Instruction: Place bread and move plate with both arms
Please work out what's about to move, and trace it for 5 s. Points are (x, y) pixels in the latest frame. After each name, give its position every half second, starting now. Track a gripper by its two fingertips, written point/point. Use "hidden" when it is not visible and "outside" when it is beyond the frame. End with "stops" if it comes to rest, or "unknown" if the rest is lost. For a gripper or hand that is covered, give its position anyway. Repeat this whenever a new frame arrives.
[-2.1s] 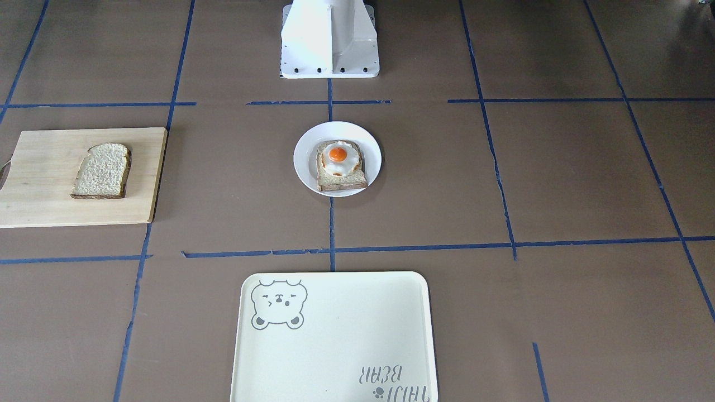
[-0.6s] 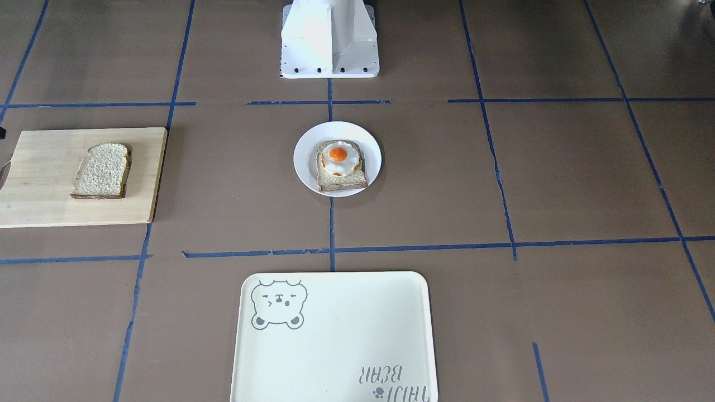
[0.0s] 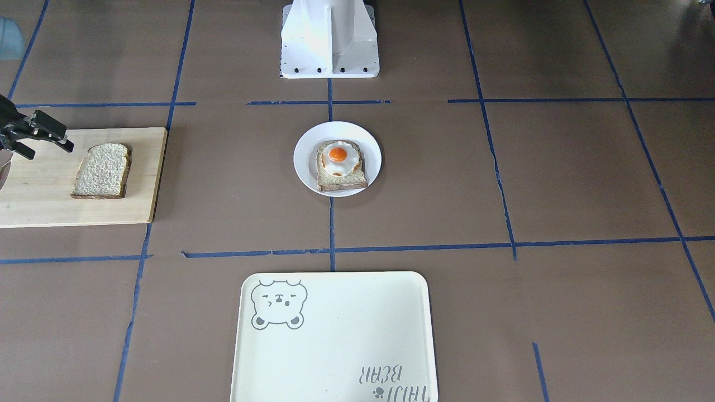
plain bread slice: (102, 171) (102, 171) (102, 171) (102, 171) (103, 171) (103, 171) (103, 171) (114, 167) (126, 164) (154, 162) (221, 161)
robot's right gripper: (71, 149)/(35, 156) (87, 157)/(53, 162) (98, 166)/(69, 168) (97, 168)/(71, 169) (93, 170)/(77, 170) (93, 168)/(80, 169) (87, 168)/(83, 168) (86, 167)/(84, 167) (94, 159)/(92, 159) (130, 158)/(128, 159) (236, 151)/(234, 152)

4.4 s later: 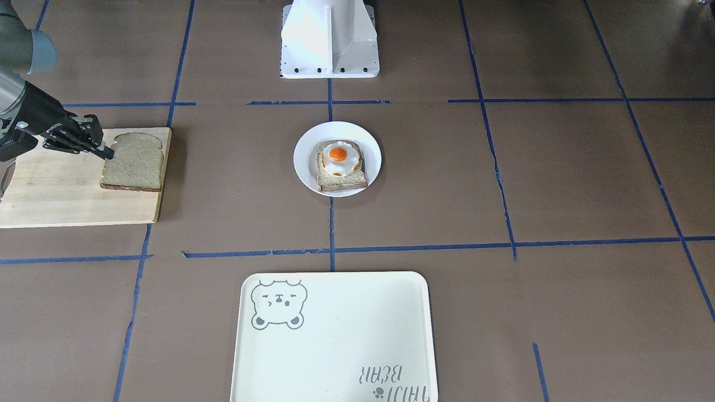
plain bread slice: (134, 162) (201, 161) (269, 160) (336, 159) (342, 159) stops
robot's left gripper: outside outside outside outside outside outside outside outside/(713, 116) (661, 137)/(626, 128) (529, 152)/(497, 148) (443, 151)/(415, 147)
robot's right gripper: (114, 156)/(112, 157) (200, 154)/(199, 154) (296, 148)/(295, 149) (320, 154)/(318, 154) (320, 154)/(319, 155) (319, 153)/(318, 154) (320, 154)/(317, 155) (323, 151)/(303, 161) (271, 157)/(242, 169) (209, 176)/(178, 184) (141, 186)/(108, 196)

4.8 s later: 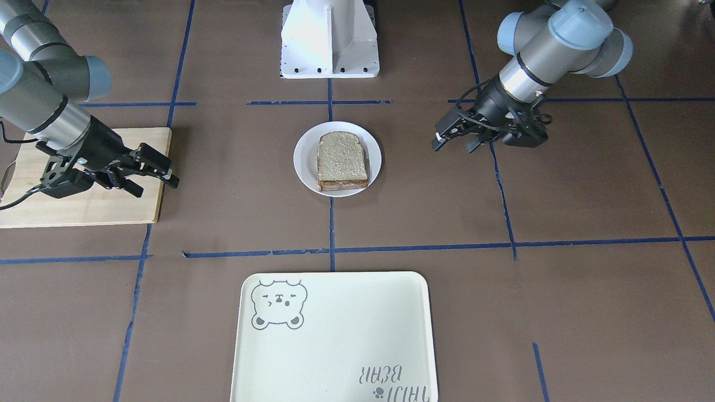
plain bread slice: (342, 159) (342, 159) (342, 159) (342, 159) (342, 159) (342, 159) (341, 158) (339, 157) (337, 155) (337, 203) (338, 258)
white round plate: (337, 159) (337, 159) (337, 159) (337, 159) (337, 159) (337, 159) (336, 157) (334, 156) (332, 154) (332, 200) (332, 253)
robot's left gripper: (468, 151)/(438, 148) (427, 157)/(403, 153) (404, 164)/(384, 157) (396, 168)/(381, 160) (384, 165)/(375, 160) (377, 163)/(368, 158) (370, 160)/(363, 156) (368, 159)/(364, 157) (362, 152)/(361, 151) (368, 171)/(367, 171) (369, 240)/(368, 240)
robot's right gripper: (177, 185)/(144, 193) (104, 180)/(71, 192) (91, 172)/(58, 185) (95, 171)/(61, 184) (96, 170)/(62, 183) (95, 167)/(62, 181) (94, 164)/(61, 178) (94, 164)/(61, 177) (94, 163)/(61, 177) (91, 162)/(59, 176) (83, 152)/(50, 166)

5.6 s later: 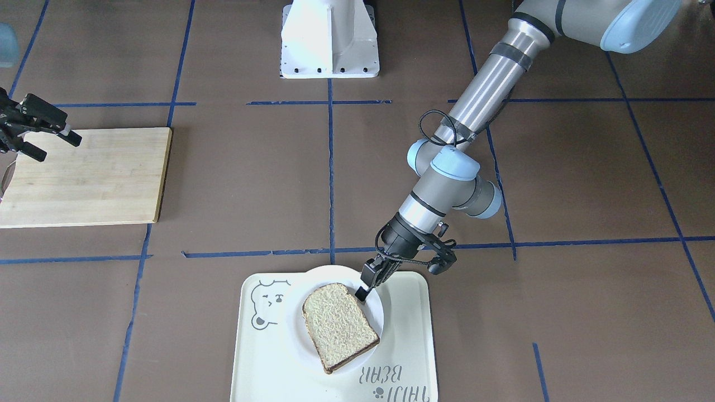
robot's left gripper: (361, 296)/(359, 296) (358, 305)/(356, 306) (361, 306)/(354, 309) (373, 308)/(365, 312) (399, 304)/(387, 308) (457, 289)/(439, 292) (564, 255)/(531, 253) (692, 213)/(650, 206) outside outside outside
robot's right gripper: (80, 144)/(47, 158) (80, 143)/(47, 157) (79, 144)/(47, 157) (80, 145)/(47, 158) (79, 146)/(46, 159) (64, 162)/(28, 171) (17, 166)/outside outside outside stops

